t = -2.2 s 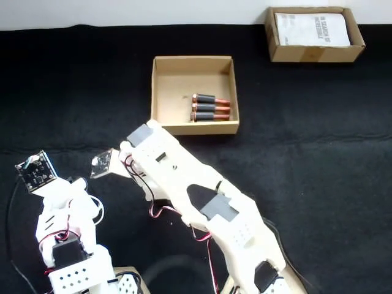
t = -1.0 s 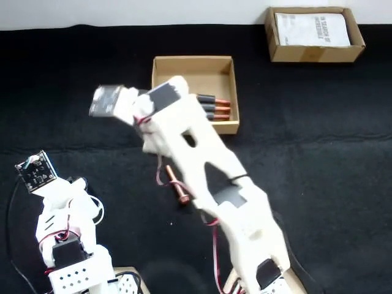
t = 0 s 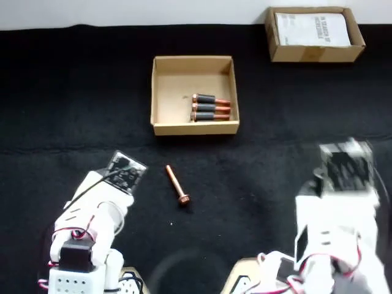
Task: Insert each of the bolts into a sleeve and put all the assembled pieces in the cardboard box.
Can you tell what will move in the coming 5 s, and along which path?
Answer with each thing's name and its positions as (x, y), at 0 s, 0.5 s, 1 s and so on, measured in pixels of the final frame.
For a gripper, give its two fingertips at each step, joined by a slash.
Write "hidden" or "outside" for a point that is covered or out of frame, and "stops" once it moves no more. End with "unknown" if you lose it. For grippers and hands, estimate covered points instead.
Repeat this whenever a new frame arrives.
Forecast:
copper bolt: (178, 186) (178, 186) (178, 186) hidden hidden (204, 152) (203, 155) (203, 155) hidden hidden hidden
left gripper: (112, 193)/(118, 196) (136, 190)/(144, 195) (161, 186)/(170, 195) (180, 170)/(189, 181) (197, 146)/(205, 158) (192, 144)/(196, 157) (197, 147)/(198, 160) (206, 150)/(206, 161) (210, 152)/(209, 159) (207, 124)/(211, 130) (202, 87)/(212, 95)
right gripper: (312, 182)/(326, 178) (334, 206)/(346, 207) (357, 231)/(366, 236) (366, 241)/(373, 248) (365, 241)/(372, 248) (364, 241)/(371, 248) (363, 239)/(371, 246) (358, 232)/(367, 238) (356, 231)/(367, 236) (329, 211)/(341, 215) (295, 186)/(310, 189)

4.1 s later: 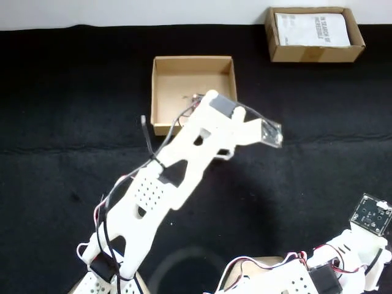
copper bolt: hidden hidden hidden (203, 58) (166, 112) (185, 120) (218, 117) (230, 122) (234, 130) (234, 129) (230, 127)
black sleeve: hidden hidden hidden (264, 157) (232, 158) (225, 159) stops
left gripper: (211, 153)/(210, 158) (206, 116)/(211, 123) (200, 80)/(212, 88) (195, 44)/(213, 53) (157, 99)/(174, 109) (177, 106)/(193, 116) (212, 101)/(227, 111) (226, 107)/(240, 116) (231, 116)/(244, 125) (230, 114)/(244, 123) (226, 112)/(239, 122)
right gripper: (356, 231)/(367, 236) (323, 206)/(335, 210) (289, 181)/(303, 184) (255, 156)/(271, 157) (223, 158)/(240, 156) (215, 162)/(231, 157) (212, 166)/(229, 157) (214, 167)/(229, 157) (218, 162)/(234, 157) stops

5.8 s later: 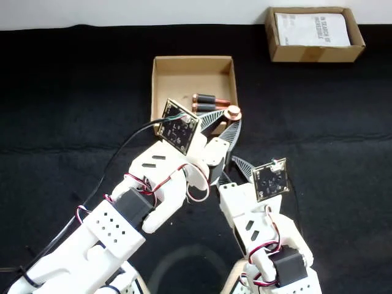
copper bolt: (230, 126) (228, 125) (228, 124) (229, 124) (230, 126) (226, 138) (228, 155) (234, 155) (229, 131) hidden hidden
black sleeve: (225, 159) (225, 159) (225, 159) (225, 159) (225, 159) (225, 159) (228, 159) (234, 156) (230, 133) hidden hidden
left gripper: (225, 110)/(239, 119) (223, 110)/(237, 119) (223, 110)/(237, 118) (225, 110)/(239, 118) (226, 112)/(240, 120) (221, 127)/(235, 134) (204, 147)/(232, 165) (172, 168)/(195, 176) (146, 167)/(160, 169) (117, 161)/(125, 160) (105, 160)/(112, 161)
right gripper: (217, 160)/(232, 157) (217, 160)/(232, 157) (217, 160)/(232, 156) (217, 160)/(233, 156) (217, 160)/(233, 157) (217, 160)/(233, 157) (219, 159)/(236, 156) (225, 154)/(242, 152) (221, 134)/(238, 129) (211, 120)/(225, 112) (211, 123)/(220, 112)

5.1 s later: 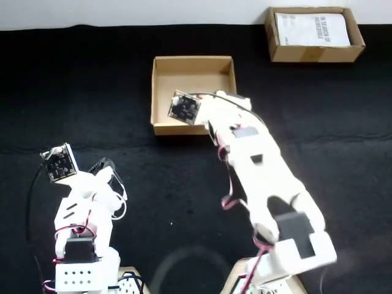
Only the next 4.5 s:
left gripper: (104, 160)/(110, 161) (105, 162)/(112, 163) (105, 162)/(112, 163) (105, 162)/(112, 163) (108, 177)/(115, 178) (107, 201)/(113, 202) (105, 211)/(111, 211) stops
right gripper: (212, 123)/(219, 112) (210, 116)/(218, 105) (213, 100)/(226, 91) (228, 104)/(239, 99) (246, 154)/(253, 152) (251, 192)/(257, 191) (256, 208)/(262, 207) (260, 214)/(266, 214) stops

